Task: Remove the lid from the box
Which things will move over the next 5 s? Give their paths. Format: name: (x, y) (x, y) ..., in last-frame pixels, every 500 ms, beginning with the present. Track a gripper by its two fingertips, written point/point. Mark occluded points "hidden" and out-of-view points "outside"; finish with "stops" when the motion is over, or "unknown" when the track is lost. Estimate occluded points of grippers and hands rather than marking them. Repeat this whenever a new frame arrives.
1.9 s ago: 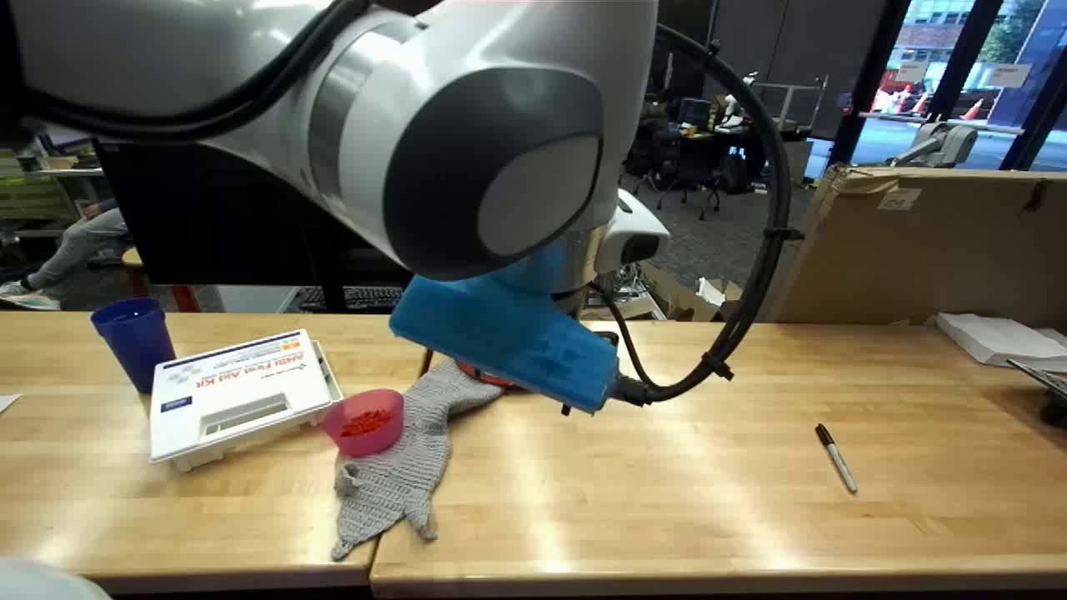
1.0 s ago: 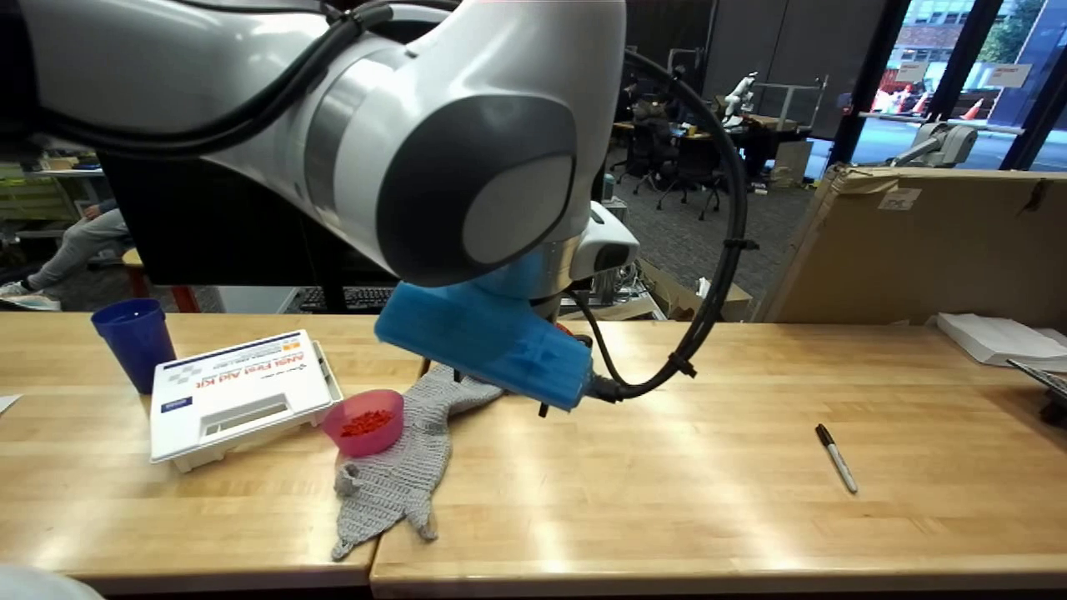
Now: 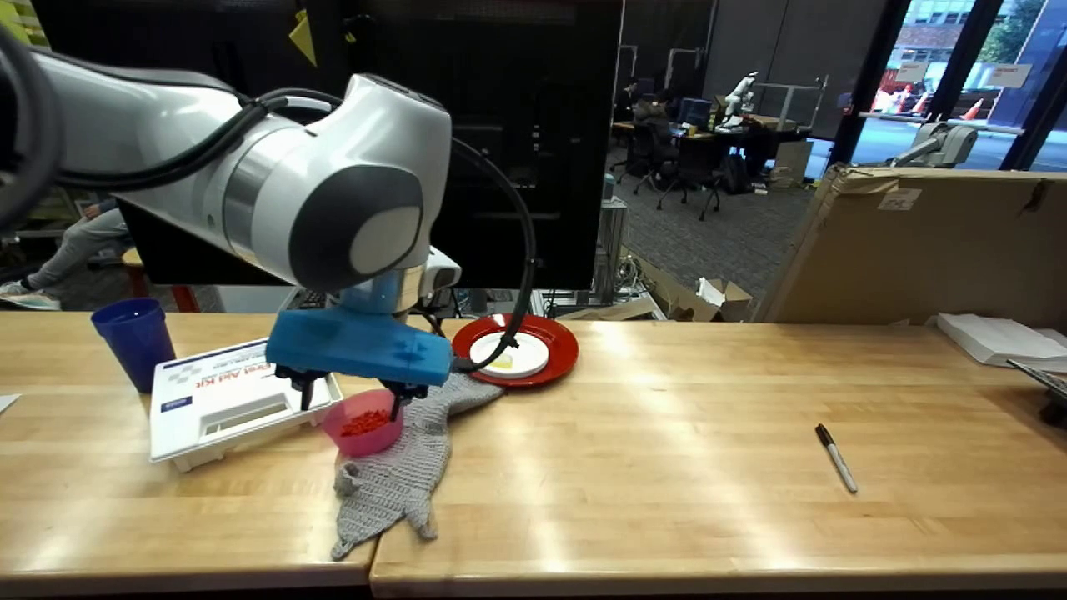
gripper: (391, 418)/(313, 408) (332, 429)/(244, 432) (336, 428)/(249, 440) (297, 411)/(219, 443) (264, 397)/(212, 439) (229, 392)/(205, 434) (214, 402)/(194, 443) (214, 405)/(194, 446) (213, 414)/(193, 455) (216, 415)/(203, 455) (240, 410)/(236, 448)

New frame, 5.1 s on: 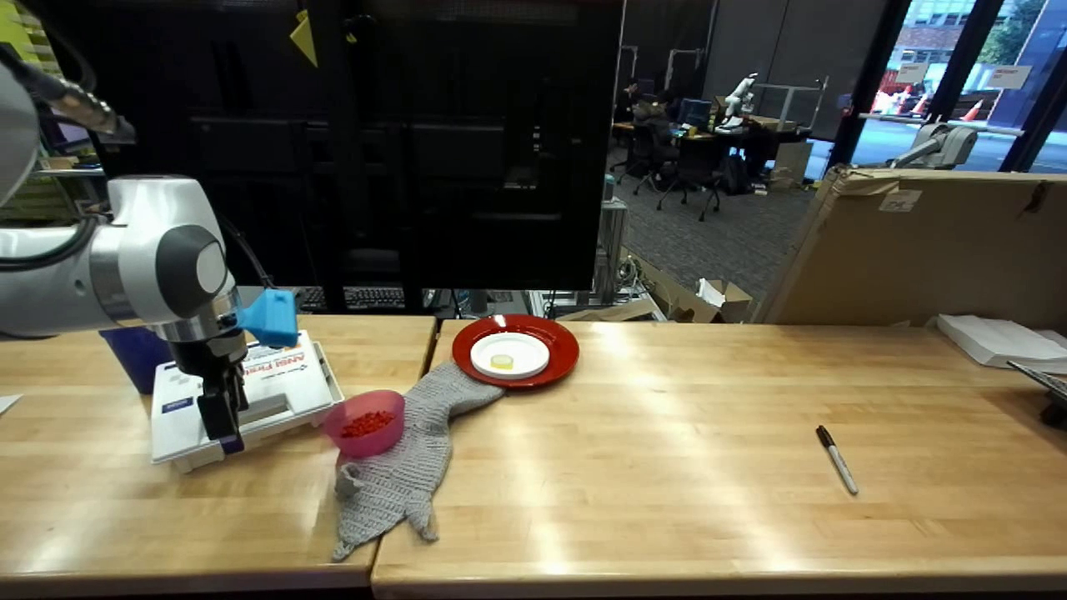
white first aid kit lid: (238, 390) (238, 390) (238, 393) (238, 393) (227, 393) (210, 391) (221, 387) (269, 363) (320, 338) (392, 318) (442, 329)
gripper: (242, 411)/(238, 449) (245, 421)/(243, 456) (245, 429)/(245, 442) (245, 431)/(245, 440) (232, 428)/(232, 437) (213, 424)/(214, 433) (216, 429)/(217, 437) (234, 400)/(235, 408) (316, 373)/(315, 381) (379, 353)/(375, 362) (422, 366)/(417, 376)

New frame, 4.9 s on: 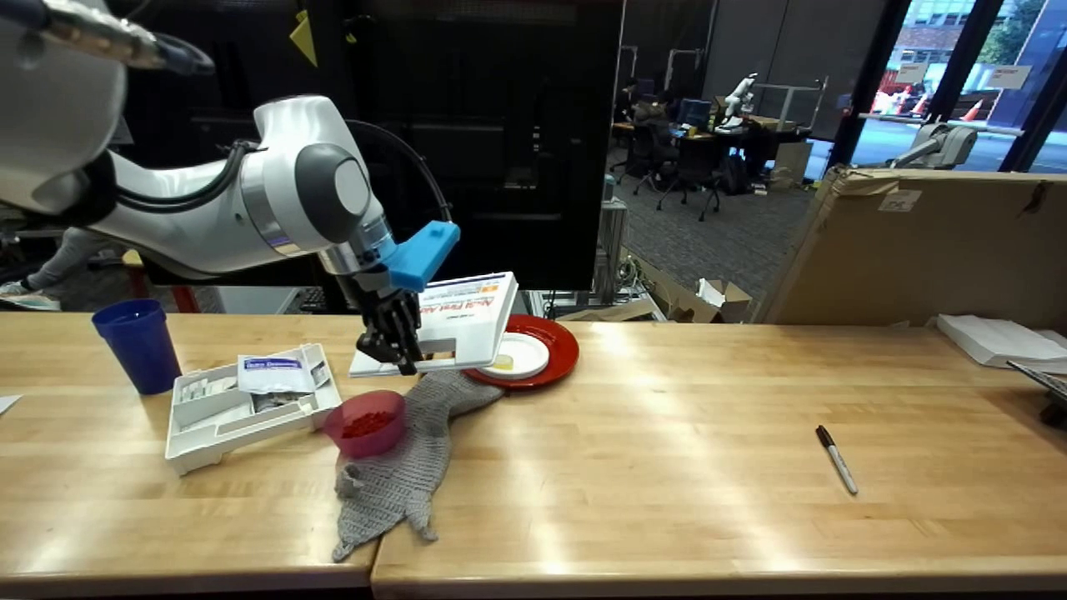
white first aid kit lid: (437, 325) (469, 356) (463, 382) (452, 390) (494, 360) (538, 343) (575, 385) (569, 431) (560, 470) (550, 498) (550, 498)
gripper: (417, 363)/(412, 373) (444, 399)/(437, 409) (435, 416)/(427, 426) (412, 438)/(404, 448) (427, 411)/(419, 421) (500, 370)/(491, 379) (517, 413)/(505, 421) (507, 453)/(494, 460) (496, 485)/(482, 492) (494, 497)/(463, 510) (500, 464)/(445, 496)

